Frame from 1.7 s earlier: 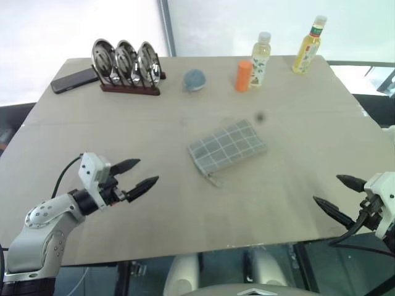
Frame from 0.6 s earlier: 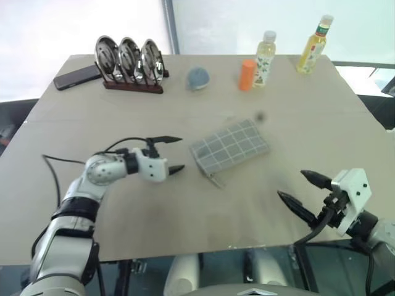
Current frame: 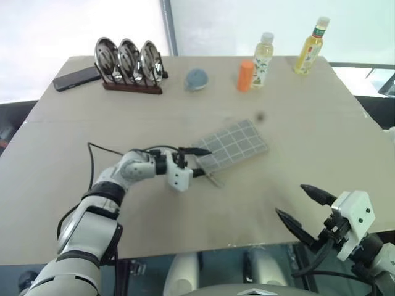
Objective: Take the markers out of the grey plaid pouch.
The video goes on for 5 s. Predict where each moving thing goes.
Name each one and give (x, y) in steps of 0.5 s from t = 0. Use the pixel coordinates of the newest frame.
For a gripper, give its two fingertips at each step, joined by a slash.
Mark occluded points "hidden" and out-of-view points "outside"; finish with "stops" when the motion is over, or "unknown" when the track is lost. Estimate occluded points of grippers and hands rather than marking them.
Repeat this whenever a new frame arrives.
grey plaid pouch: (228, 148) (238, 146) (247, 145) (252, 151) (252, 164) (249, 167) (252, 157) (254, 162) (254, 167) (254, 172) (253, 175)
left gripper: (212, 152)/(209, 170) (215, 146)/(213, 158) (218, 141)/(217, 149) (221, 147)/(221, 153) (220, 159)/(222, 161) (219, 165)/(222, 167) (225, 158)/(229, 162) (227, 160)/(232, 164) (226, 167)/(230, 171) (224, 173)/(227, 177) (225, 175)/(227, 179)
right gripper: (275, 208)/(300, 185) (244, 183)/(265, 164) (220, 162)/(236, 149) (264, 157)/(268, 153) (318, 158)/(323, 152) (295, 166)/(302, 159) (262, 165)/(264, 162) (261, 148)/(264, 146) (256, 157)/(258, 154) (246, 169)/(247, 166) (236, 174)/(238, 171)

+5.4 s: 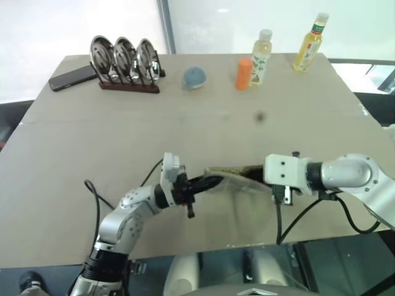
grey plaid pouch: (248, 180) (240, 183) (234, 175) (232, 158) (242, 137) (252, 143) (248, 162) (247, 168) (245, 174) (245, 171) (253, 155)
red and black marker: hidden hidden hidden (231, 155) (233, 137) hidden hidden hidden hidden (252, 166) (255, 154)
left gripper: (222, 176)/(224, 178) (211, 192)/(214, 197) (203, 185)/(207, 190) (200, 162)/(203, 167) (211, 135)/(215, 141) (227, 140)/(230, 145) (228, 154)/(230, 158) (226, 158)/(228, 162) (224, 163)/(226, 167) (222, 164)/(223, 169) (224, 154)/(224, 160)
right gripper: (236, 176)/(237, 173) (226, 189)/(228, 177) (228, 182)/(230, 167) (236, 164)/(240, 150) (238, 149)/(242, 135) (236, 146)/(240, 138) (231, 166)/(235, 155) (232, 170)/(235, 160) (231, 172)/(235, 164) (231, 166)/(234, 160) (235, 156)/(236, 150)

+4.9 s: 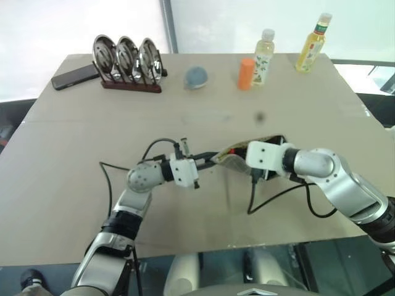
grey plaid pouch: (252, 155) (256, 152) (244, 152) (236, 149) (226, 145) (224, 147) (227, 155) (232, 162) (236, 166) (239, 161) (236, 163)
red and black marker: (254, 154) (258, 156) (250, 165) (279, 139) (314, 155) (316, 163) (314, 162) hidden (314, 162) (314, 162) hidden
green highlighter: hidden hidden (241, 152) (242, 153) hidden hidden hidden hidden (236, 171) hidden hidden
left gripper: (223, 154)/(223, 160) (226, 155)/(226, 161) (216, 140)/(220, 144) (208, 150)/(211, 154) (198, 150)/(202, 154) (196, 151)/(200, 155) (198, 154)/(202, 157) (203, 165)/(207, 168) (205, 171)/(208, 175) (212, 165)/(215, 167) (212, 164)/(215, 167)
right gripper: (234, 155)/(235, 150) (238, 158)/(239, 152) (234, 166)/(235, 161) (264, 142)/(271, 133) (302, 156)/(311, 149) (290, 153)/(301, 145) (262, 144)/(272, 130) (243, 161)/(251, 150) (234, 172)/(237, 160) (242, 164)/(244, 154) (233, 167)/(235, 157)

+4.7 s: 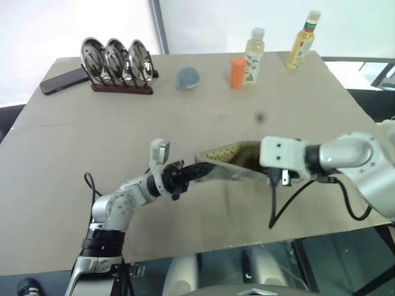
grey plaid pouch: (238, 162) (234, 165) (232, 165) (232, 160) (232, 158) (238, 162) (244, 165) (240, 166) (238, 172) (231, 171) (233, 166)
left gripper: (213, 163)/(216, 165) (211, 165)/(214, 168) (210, 167)/(214, 170) (211, 168)/(214, 171) (212, 167)/(215, 170) (216, 162)/(219, 165) (220, 157)/(223, 160) (216, 157)/(218, 159) (213, 167)/(217, 170) (208, 173)/(212, 176) (209, 162)/(213, 165)
right gripper: (239, 165)/(242, 155) (228, 168)/(231, 158) (220, 170)/(224, 160) (218, 169)/(221, 160) (220, 168)/(222, 160) (240, 169)/(242, 159) (260, 169)/(262, 158) (243, 170)/(246, 159) (227, 177)/(229, 167) (216, 176)/(217, 171) (235, 169)/(238, 162)

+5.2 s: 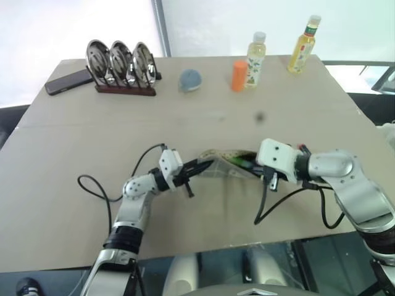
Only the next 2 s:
grey plaid pouch: (233, 164) (216, 152) (202, 141) (160, 133) (139, 140)
green highlighter: (251, 165) (276, 158) (295, 154) (286, 162) (285, 161)
left gripper: (210, 157)/(214, 160) (191, 149)/(196, 152) (176, 142)/(181, 145) (136, 142)/(139, 147) (125, 152)/(140, 170)
right gripper: (243, 166)/(246, 158) (271, 159)/(276, 153) (290, 155)/(298, 150) (264, 146)/(278, 131) (257, 168)/(270, 150)

